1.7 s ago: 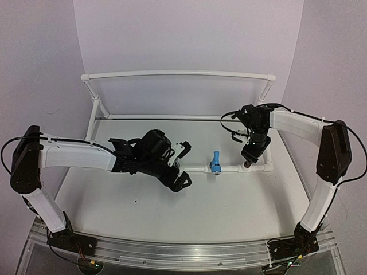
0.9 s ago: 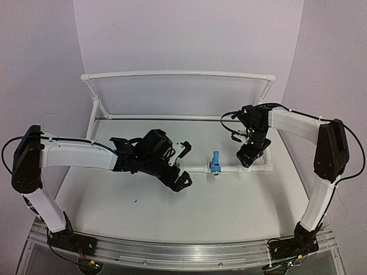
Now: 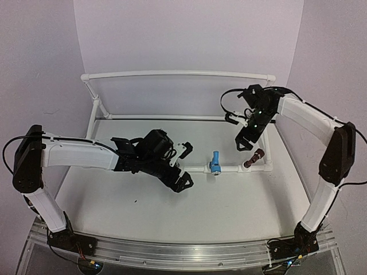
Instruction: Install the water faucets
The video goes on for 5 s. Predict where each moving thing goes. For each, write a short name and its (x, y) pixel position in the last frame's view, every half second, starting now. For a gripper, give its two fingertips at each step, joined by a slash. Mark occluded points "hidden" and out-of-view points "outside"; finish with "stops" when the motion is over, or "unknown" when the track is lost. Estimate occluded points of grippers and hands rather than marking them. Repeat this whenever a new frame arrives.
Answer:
robot's right gripper: (239, 149)/(250, 134) (272, 166)/(263, 145) (263, 163)/(253, 149) (260, 162)/(251, 151) (257, 159)/(252, 153) (255, 159)/(253, 156) (255, 160)/(253, 157) (253, 161)/(253, 157) (252, 162)/(254, 158) stops

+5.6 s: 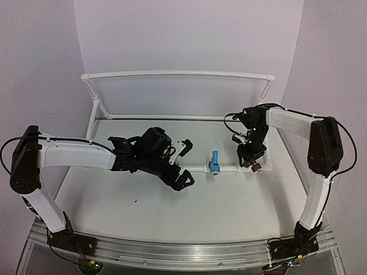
robot's right gripper: (241, 166)/(250, 162) (235, 154)/(251, 147) (241, 125)/(253, 112) (245, 153)/(255, 138) (266, 160)/(264, 136) (272, 169)/(259, 146) (262, 172)/(249, 151) (260, 169)/(249, 148) (260, 171)/(250, 150) (259, 171)/(250, 153) (257, 172)/(251, 154)

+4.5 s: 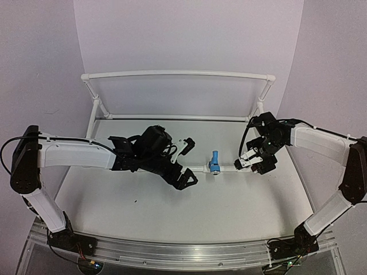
robot's right gripper: (259, 171)/(250, 152) (257, 172)/(251, 153) (253, 171)/(252, 153) (248, 170)/(254, 154) (243, 171)/(253, 154) (248, 154)/(251, 132) (264, 169)/(251, 148) (254, 168)/(244, 156) (251, 168)/(246, 160) (248, 166)/(246, 158) (246, 163)/(247, 157)

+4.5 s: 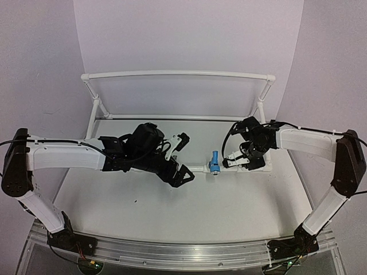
robot's right gripper: (248, 166)/(246, 159) (246, 163)/(247, 157) (245, 163)/(248, 158) (243, 163)/(248, 159) (240, 163)/(249, 158) (237, 153)/(250, 140) (234, 154)/(244, 137) (235, 154)/(244, 138) (244, 148)/(254, 133) (254, 155)/(263, 140) (260, 159)/(267, 148)

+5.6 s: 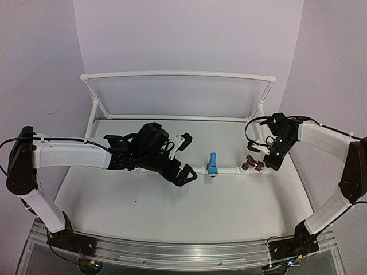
robot's right gripper: (267, 166)/(267, 166) (267, 158)/(267, 158) (261, 167)/(261, 167) (255, 173)/(255, 173) (244, 175)/(244, 175) (237, 160)/(237, 160) (242, 149)/(242, 149) (259, 155)/(259, 155) (255, 171)/(255, 171) (243, 168)/(243, 168) (244, 150)/(244, 150)

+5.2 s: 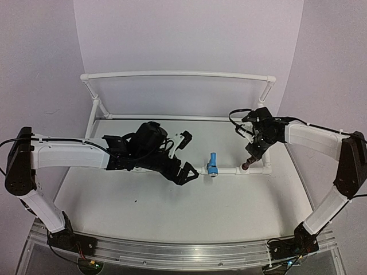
brown faucet: (251, 159) (250, 159) (249, 159) (248, 159) (251, 161) (252, 163) (251, 164) (251, 165) (249, 166) (246, 165) (245, 163)
robot's right gripper: (253, 150)/(253, 150) (258, 168)/(258, 168) (240, 166)/(240, 166) (245, 147)/(245, 147) (258, 153)/(258, 153) (257, 175)/(257, 175) (259, 149)/(259, 149) (260, 165)/(260, 165) (257, 172)/(257, 172) (247, 172)/(247, 172) (238, 164)/(238, 164)

